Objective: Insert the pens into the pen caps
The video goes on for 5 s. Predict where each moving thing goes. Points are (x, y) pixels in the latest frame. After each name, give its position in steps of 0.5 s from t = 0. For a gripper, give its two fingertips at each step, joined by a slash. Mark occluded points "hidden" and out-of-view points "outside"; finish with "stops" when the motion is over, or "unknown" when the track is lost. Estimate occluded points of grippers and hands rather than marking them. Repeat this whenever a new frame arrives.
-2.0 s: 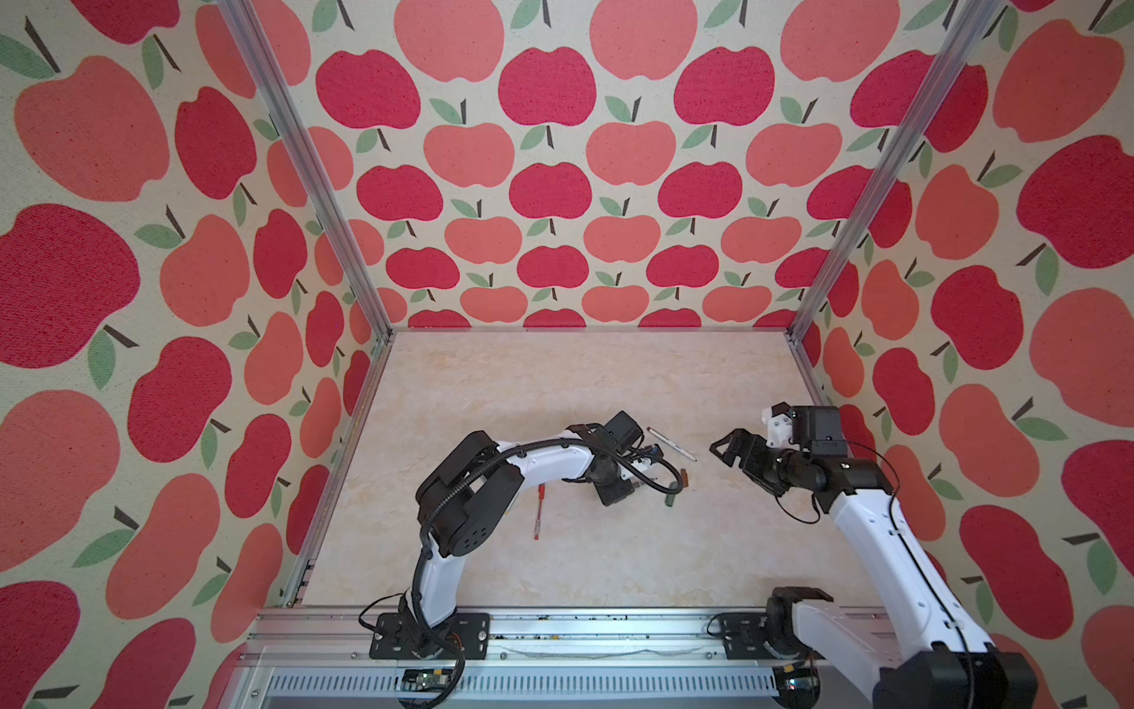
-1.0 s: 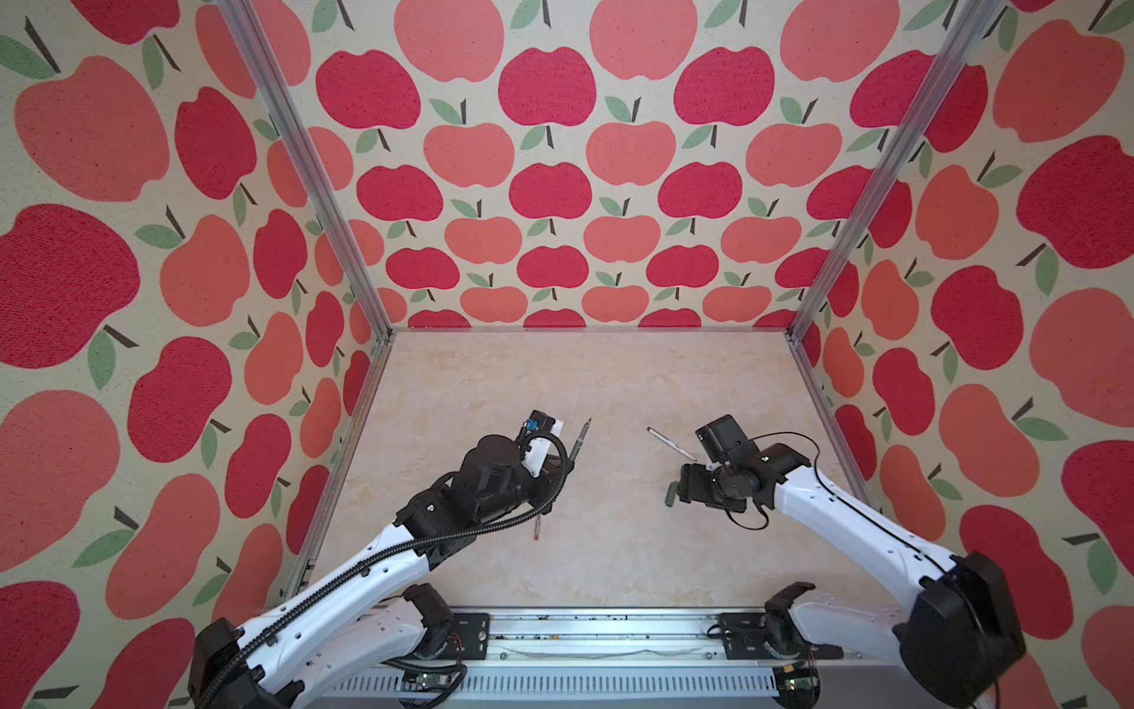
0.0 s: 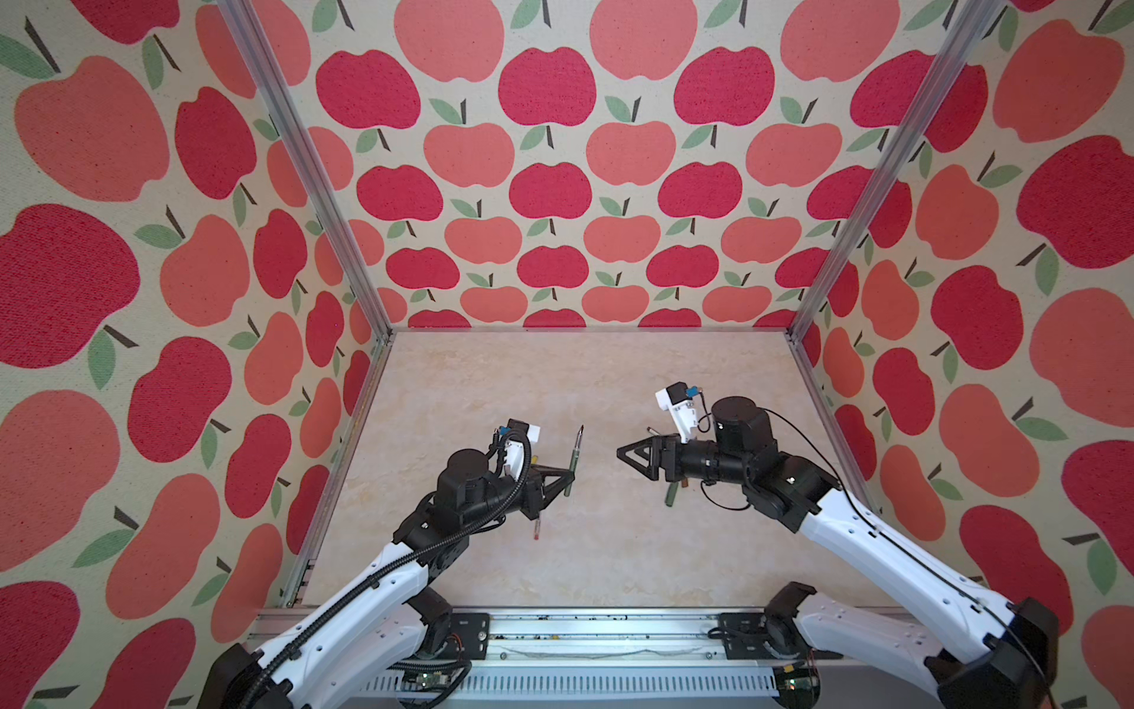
right gripper: (617, 452)/(624, 459) (587, 453)/(595, 459) (577, 452)/(583, 457) (579, 450)/(585, 455) (577, 448)/(584, 453) (578, 445)/(583, 451) (594, 436)/(601, 445) (668, 471)/(670, 491) (657, 491)/(680, 495) stops

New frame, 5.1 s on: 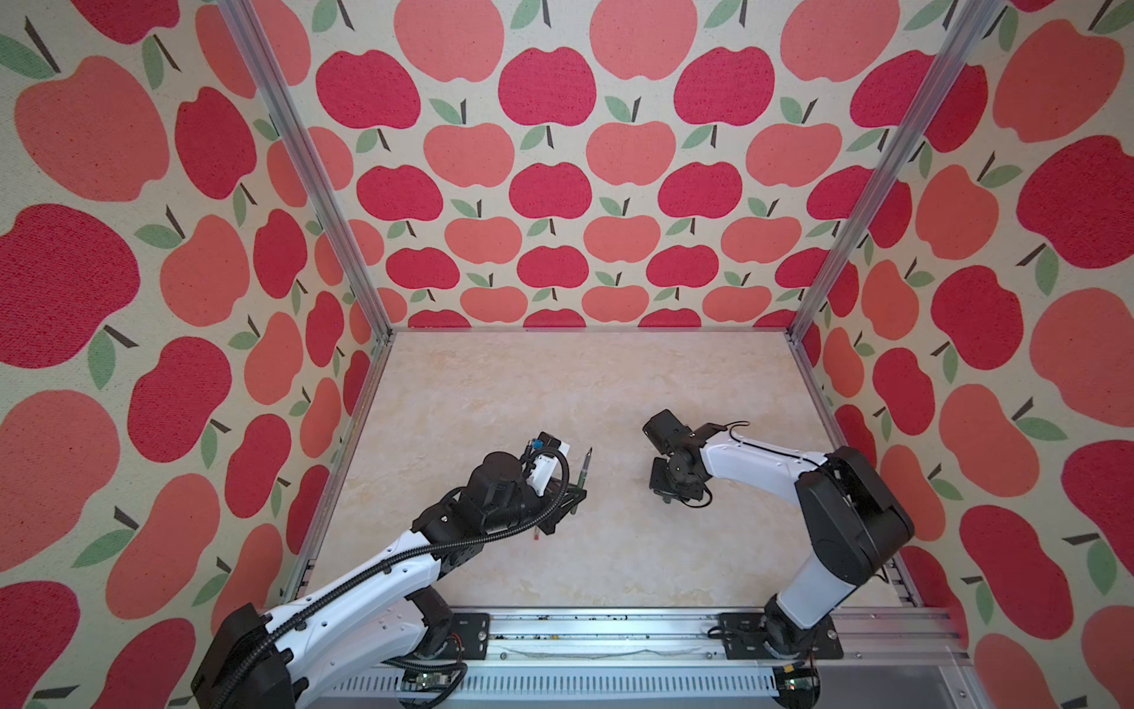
green pen: (581, 480) (589, 482) (602, 479) (617, 475) (624, 470) stops
green pen cap: (668, 491) (663, 476) (657, 427) (647, 416) stops
left gripper: (581, 491)/(587, 496) (587, 491)/(593, 496) (601, 489)/(606, 495) (617, 486)/(622, 491) (624, 480)/(629, 486) stops
right gripper: (661, 491)/(673, 495) (656, 476)/(668, 480) (652, 427)/(659, 432) (642, 416)/(647, 422) stops

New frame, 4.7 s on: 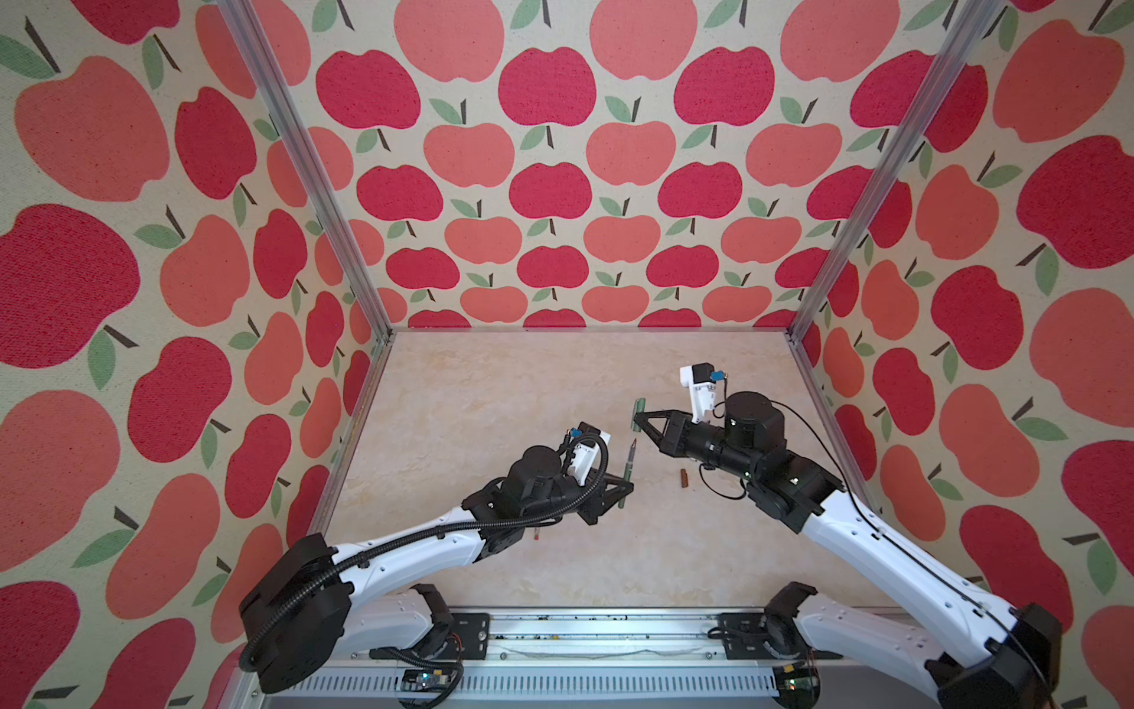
green pen: (629, 473) (629, 472) (628, 470) (626, 470) (623, 470) (619, 468) (613, 465) (608, 464) (603, 464) (602, 462) (598, 444)
green pen cap: (640, 415) (638, 421) (635, 426) (632, 427) (629, 428) (624, 436) (620, 441) (617, 440) (612, 441) (611, 439) (603, 421)
left gripper: (629, 482)/(634, 489) (629, 482)/(634, 489) (628, 481)/(633, 488) (626, 480)/(631, 487) (622, 481)/(628, 487) (618, 479)/(623, 485) (613, 476)/(619, 482) (608, 475)/(614, 481) (603, 475)/(609, 482) (602, 474)/(608, 479) (600, 455)/(606, 460)
right gripper: (634, 415)/(640, 420) (634, 421)/(640, 426) (630, 426)/(635, 431) (626, 429)/(632, 434) (624, 430)/(630, 435) (621, 437)/(626, 442) (616, 441)/(621, 446) (612, 440)/(617, 446) (607, 443)/(612, 448) (606, 440)/(611, 446) (613, 465)/(618, 472)

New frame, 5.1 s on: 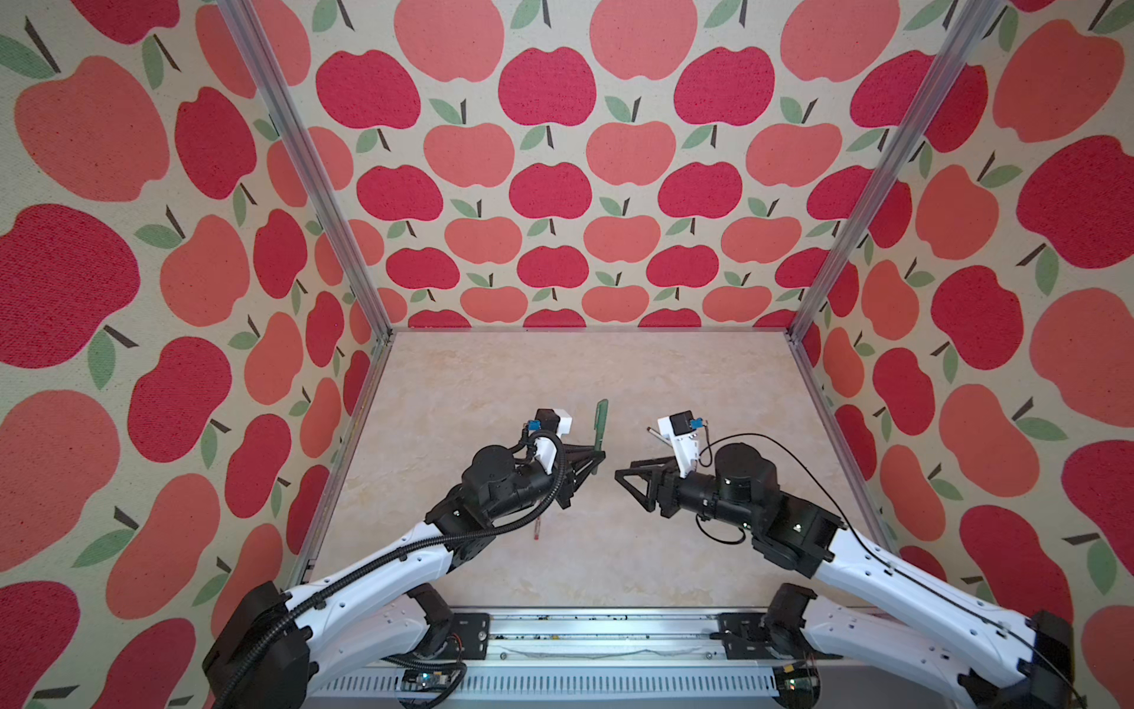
green pen: (597, 440) (605, 465) (611, 475) stops
green pen cap: (601, 417) (616, 442) (625, 454) (628, 457) (634, 463) (634, 463) (634, 463) (634, 465) (631, 470) stops
left gripper: (599, 450)/(606, 456) (606, 464)/(614, 471) (613, 470)/(620, 477) (611, 471)/(617, 478) stops
right gripper: (615, 471)/(620, 479) (616, 436)/(621, 443) (604, 417)/(609, 424) (599, 417)/(608, 423) (600, 428)/(613, 433) (594, 429)/(614, 437) (590, 431)/(615, 440) (590, 437)/(615, 446) (589, 447)/(616, 458) (590, 456)/(619, 469) (593, 450)/(623, 466)

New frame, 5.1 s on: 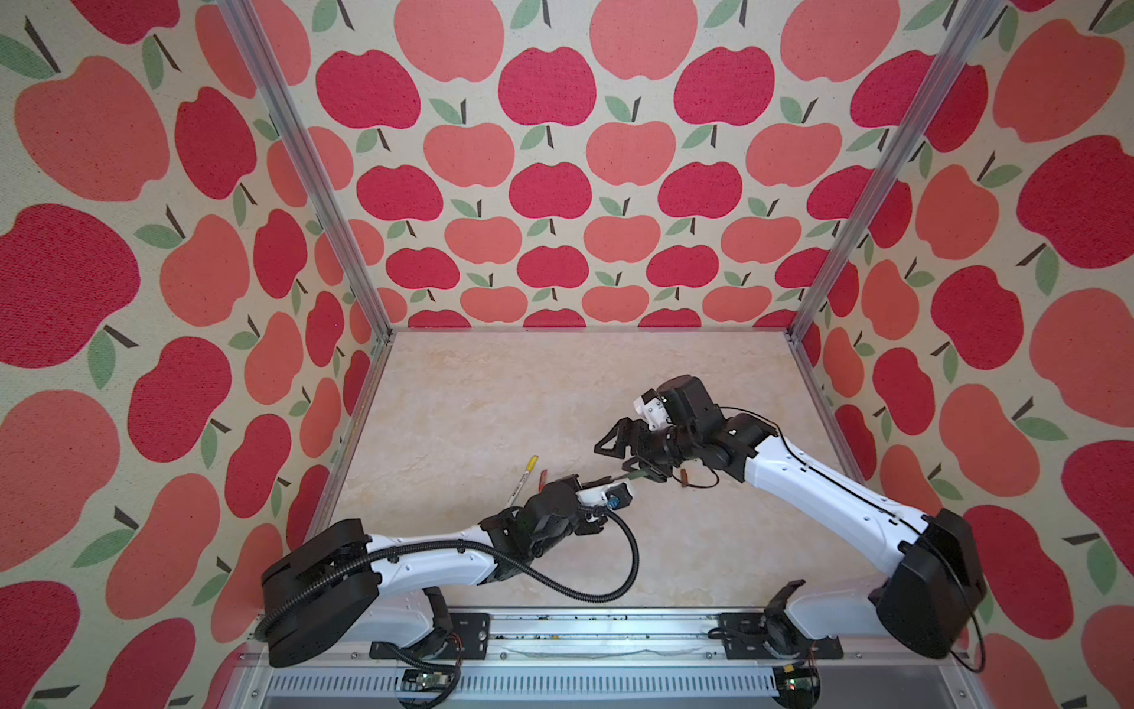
green pen: (613, 479) (607, 467) (590, 456) (567, 478) (564, 501) stops
green pen cap: (633, 475) (622, 455) (598, 435) (569, 456) hidden hidden (562, 486) stops
left gripper: (610, 477)/(613, 484) (601, 469)/(605, 475) (584, 465)/(591, 468) (563, 490)/(571, 490) (560, 513)/(571, 513) (557, 493)/(579, 495) (563, 468)/(588, 469) (567, 472)/(590, 475) (564, 476)/(586, 480) stops
right gripper: (594, 448)/(624, 464) (620, 428)/(646, 449) (657, 417)/(680, 443) (673, 438)/(693, 464) (673, 438)/(693, 464) (682, 439)/(698, 464) (677, 440)/(690, 456) (658, 426)/(671, 433) (660, 443)/(676, 437) (667, 450)/(681, 443) (667, 450)/(674, 447)

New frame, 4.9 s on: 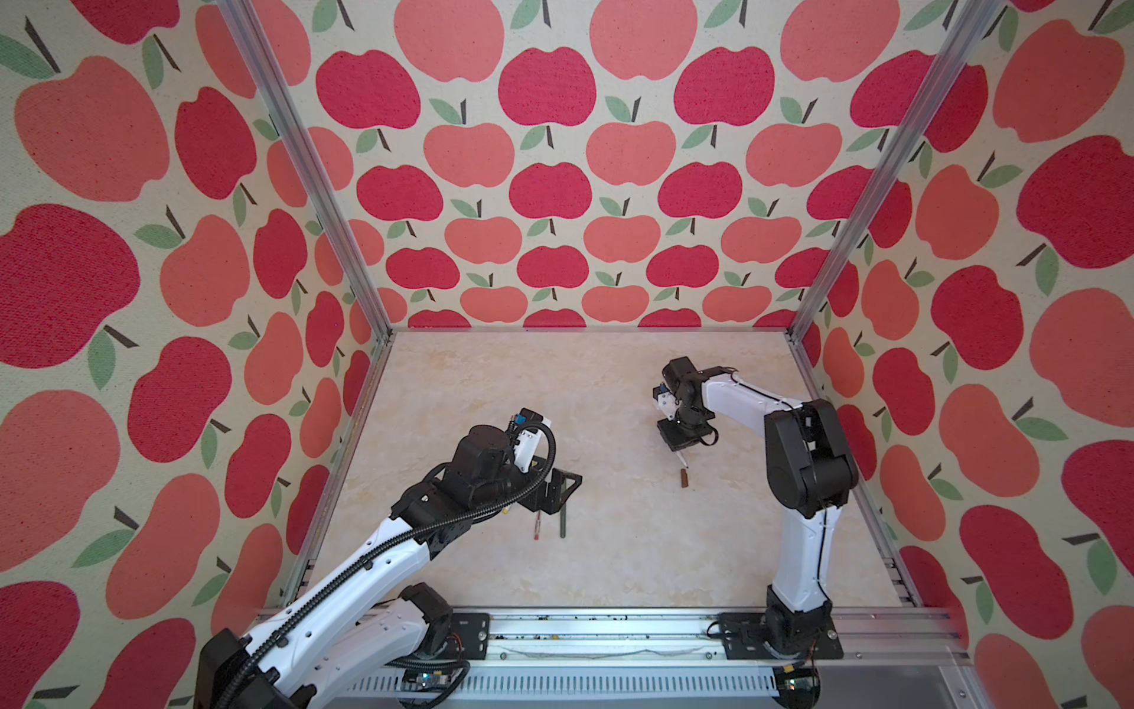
white pen: (673, 445) (646, 450) (623, 459) (621, 486) (621, 505) stops
left gripper: (560, 475)/(583, 479) (559, 484)/(578, 485) (557, 491)/(573, 490) (551, 488)/(566, 484) (552, 485)/(566, 480) (554, 482)/(568, 476) (565, 476)/(579, 476) (593, 478)/(606, 501) (601, 502)/(606, 522) stops
right gripper: (672, 448)/(679, 445) (647, 455)/(654, 454) (627, 466)/(634, 465) (624, 491)/(632, 489) (624, 510)/(630, 506) (625, 519)/(631, 510) (639, 498)/(650, 493) (692, 415)/(711, 437) (696, 422)/(715, 444) (703, 419)/(719, 438) (705, 418)/(719, 436)

